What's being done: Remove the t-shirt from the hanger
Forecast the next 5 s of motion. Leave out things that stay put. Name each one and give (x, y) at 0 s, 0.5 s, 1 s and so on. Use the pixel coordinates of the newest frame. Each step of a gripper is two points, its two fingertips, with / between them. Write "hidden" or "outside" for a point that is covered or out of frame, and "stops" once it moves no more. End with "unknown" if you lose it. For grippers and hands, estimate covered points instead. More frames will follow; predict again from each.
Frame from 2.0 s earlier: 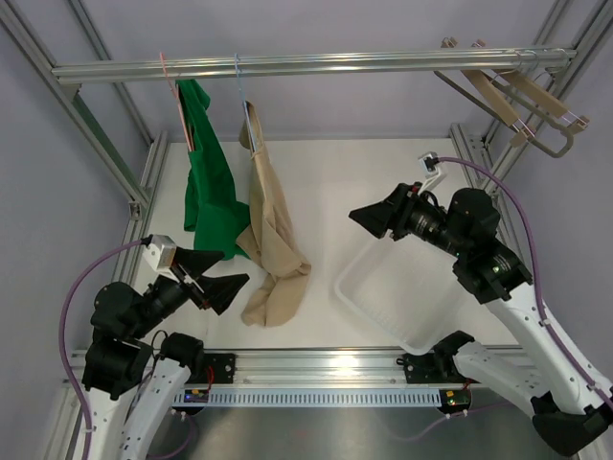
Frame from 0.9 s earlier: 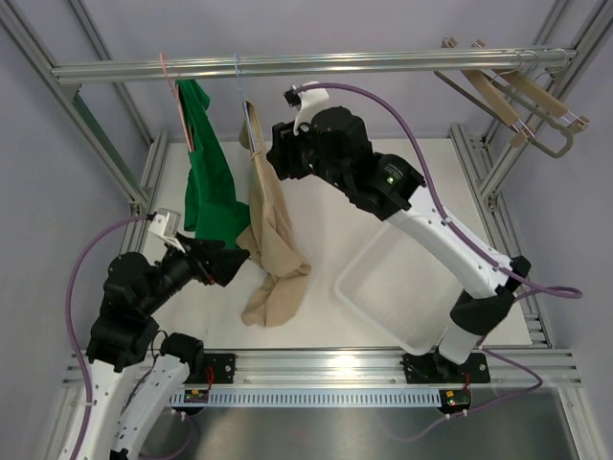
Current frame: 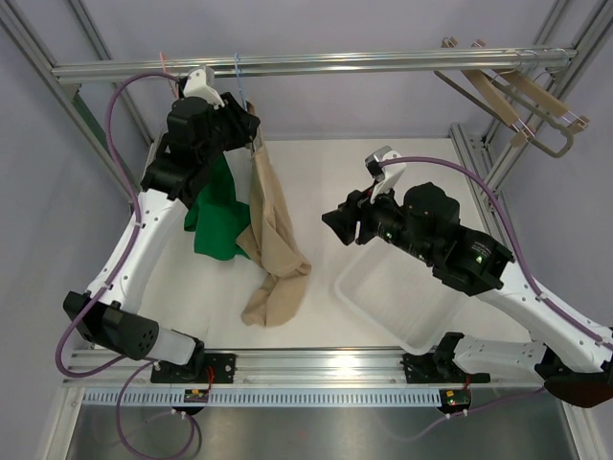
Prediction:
beige t-shirt: (273, 241) (267, 213) (258, 206) (260, 209) (255, 229) (261, 205) (287, 221) (277, 238) (279, 234) (373, 159) (409, 214)
blue wire hanger: (249, 123) (250, 118) (230, 134) (225, 146) (218, 147) (185, 184) (192, 224) (201, 238) (197, 235) (181, 240) (187, 240)
robot's left gripper: (246, 123)/(257, 119) (252, 113)/(253, 113) (234, 124)/(234, 123) (230, 139)/(230, 139) (220, 121)/(220, 121) (196, 148)/(196, 148) (186, 221)/(186, 222) (195, 237)/(195, 238) (187, 241)/(187, 241) (169, 243)/(169, 243) (180, 241)/(180, 242)
robot's right gripper: (324, 216)/(340, 206) (301, 228)/(317, 217) (247, 264)/(272, 238) (220, 279)/(236, 262) (229, 329)/(229, 329) (276, 279)/(276, 279) (312, 184)/(322, 177) (275, 220)/(283, 209) (291, 175)/(291, 175) (409, 70)/(409, 70) (423, 113)/(423, 113)

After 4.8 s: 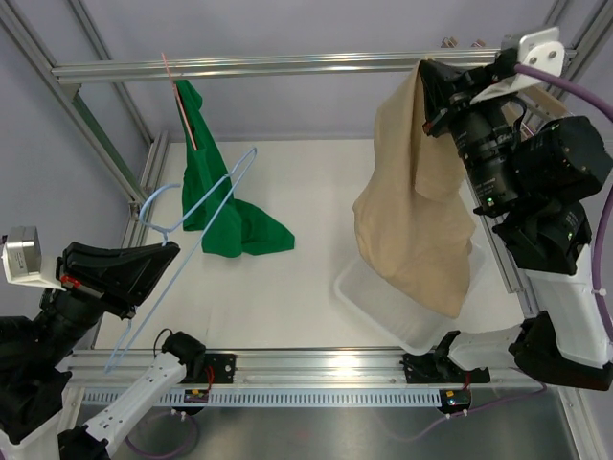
beige t-shirt: (416, 197) (395, 246) (395, 276) (399, 279) stops
green t-shirt: (221, 196) (221, 196) (221, 196) (221, 196) (221, 196) (221, 196) (221, 196) (221, 196) (221, 196) (217, 199) (212, 219)
blue wire hanger: (183, 241) (194, 238) (222, 215) (262, 167) (278, 128) (276, 123) (299, 129) (296, 129) (306, 129) (306, 129) (295, 129)
pink wire hanger: (186, 120) (186, 120) (186, 120) (186, 120) (186, 120) (186, 120) (186, 120) (186, 120) (185, 120) (174, 119) (174, 140)
robot's left gripper: (176, 243)/(177, 243) (197, 232)/(197, 233) (230, 201)/(230, 201) (277, 151)/(277, 151) (289, 102)/(290, 102) (285, 110)/(285, 110) (268, 123)/(289, 114) (176, 128)/(197, 121) (187, 135)/(198, 131) (182, 134)/(182, 134) (174, 159)/(175, 159)
robot's right gripper: (426, 60)/(426, 60) (437, 185)/(437, 185) (417, 238)/(417, 238) (401, 248)/(431, 259) (399, 256)/(429, 260) (391, 257)/(420, 260) (390, 258)/(419, 259) (382, 251)/(410, 249) (375, 257)/(401, 253) (330, 266)/(354, 254) (232, 313)/(257, 278)

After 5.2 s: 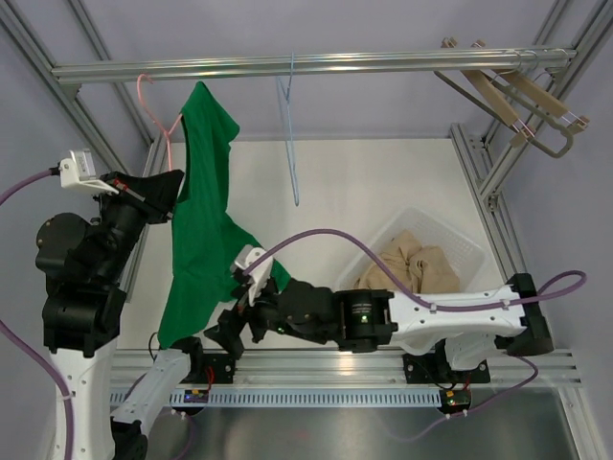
green t-shirt: (211, 229) (213, 230) (215, 268) (220, 196) (209, 227) (241, 240) (246, 210) (238, 211) (263, 233) (262, 254) (280, 262)
blue wire hanger: (290, 129) (310, 129) (290, 129) (302, 129) (308, 129) (300, 129) stops
pink wire hanger: (176, 151) (170, 165) (182, 172) (128, 168) (142, 158) (198, 150) (166, 165) (137, 217) (169, 256) (182, 272) (186, 268)
robot's left gripper: (179, 169)/(180, 169) (177, 185)/(177, 185) (181, 189)/(181, 189) (149, 210)/(149, 210) (124, 208)/(124, 208) (188, 158)/(188, 158) (165, 157)/(166, 157) (118, 249)/(118, 249) (138, 292)/(138, 293) (145, 306)/(145, 307) (155, 300)/(155, 301)
robot's right gripper: (207, 329)/(232, 291) (175, 321)/(198, 293) (189, 374)/(189, 374) (242, 345)/(242, 345) (239, 359)/(239, 359) (201, 376)/(201, 376) (270, 356)/(270, 356) (299, 238)/(299, 238) (282, 185)/(290, 175) (253, 229)/(263, 183) (276, 249)/(276, 249)

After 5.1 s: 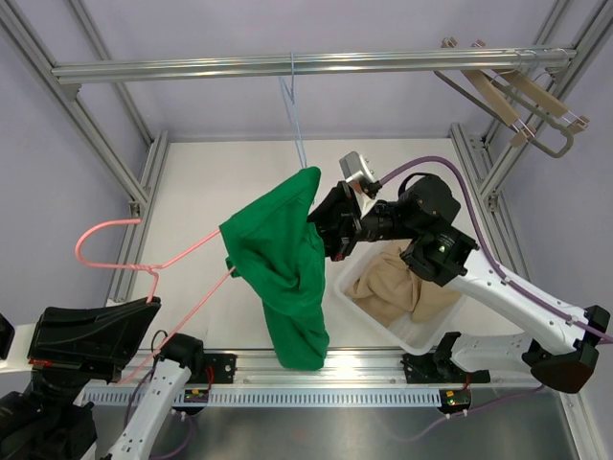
green t-shirt: (284, 264) (356, 214) (489, 156) (417, 226) (443, 211) (421, 234) (404, 264) (402, 274) stops
blue wire hanger: (297, 129) (307, 127) (315, 124) (294, 129) (295, 129) (297, 129) (305, 129) (304, 129) (293, 129) (306, 129) (304, 129)
pink wire hanger: (187, 267) (173, 254) (165, 241) (176, 230) (184, 222) (189, 217) (198, 204) (213, 180) (235, 136) (239, 116) (250, 124)
robot's left gripper: (153, 299)/(153, 299) (125, 302)/(125, 303) (130, 276)/(130, 276) (148, 254)/(148, 255) (154, 245)/(155, 245) (166, 235)/(166, 235) (172, 220)/(173, 220) (206, 178)/(207, 178) (230, 133)/(230, 133) (236, 115)/(237, 114) (227, 147)/(249, 142)
robot's right gripper: (276, 240)/(276, 240) (336, 125)/(336, 125) (501, 60)/(501, 60) (436, 164)/(436, 164) (523, 103)/(523, 103) (437, 192)/(437, 192) (425, 259)/(425, 259) (399, 273)/(429, 286) (411, 264)/(441, 272) (403, 267)/(434, 273) (412, 255)/(441, 259)

